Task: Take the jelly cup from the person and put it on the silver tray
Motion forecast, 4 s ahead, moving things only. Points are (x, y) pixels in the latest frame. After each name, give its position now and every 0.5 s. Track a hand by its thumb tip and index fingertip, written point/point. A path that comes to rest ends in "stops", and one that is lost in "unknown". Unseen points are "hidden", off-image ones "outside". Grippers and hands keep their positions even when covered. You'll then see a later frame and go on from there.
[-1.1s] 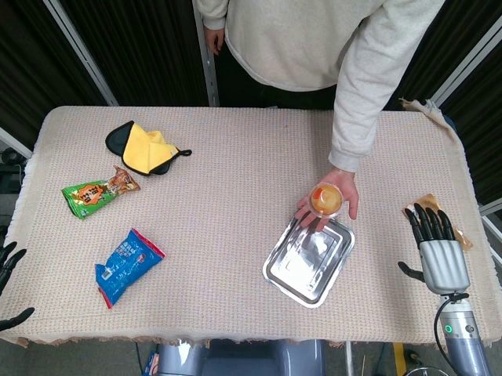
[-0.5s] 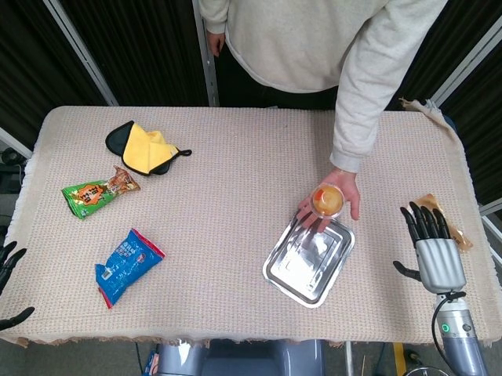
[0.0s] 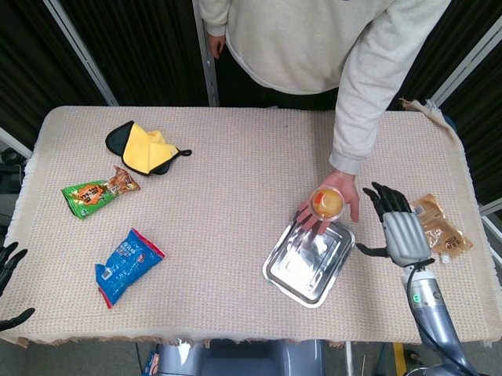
orange jelly cup: (327, 203) (325, 206) (322, 208) (327, 206) (335, 202) (384, 225) (357, 254) (334, 250) (330, 248)
right robot hand: (357, 244)/(363, 189) (316, 233)/(313, 181) (312, 225)/(312, 184) (320, 219)/(321, 190) (328, 215)/(330, 186) (376, 237)/(382, 210) (351, 266)/(352, 239) (335, 263)/(336, 229) (338, 262)/(339, 217)
human hand on the right: (355, 221)/(319, 233) (353, 222)/(318, 235) (351, 225)/(316, 239) (351, 223)/(316, 238) (352, 220)/(316, 235) (352, 215)/(316, 227) (355, 211)/(318, 224) stops

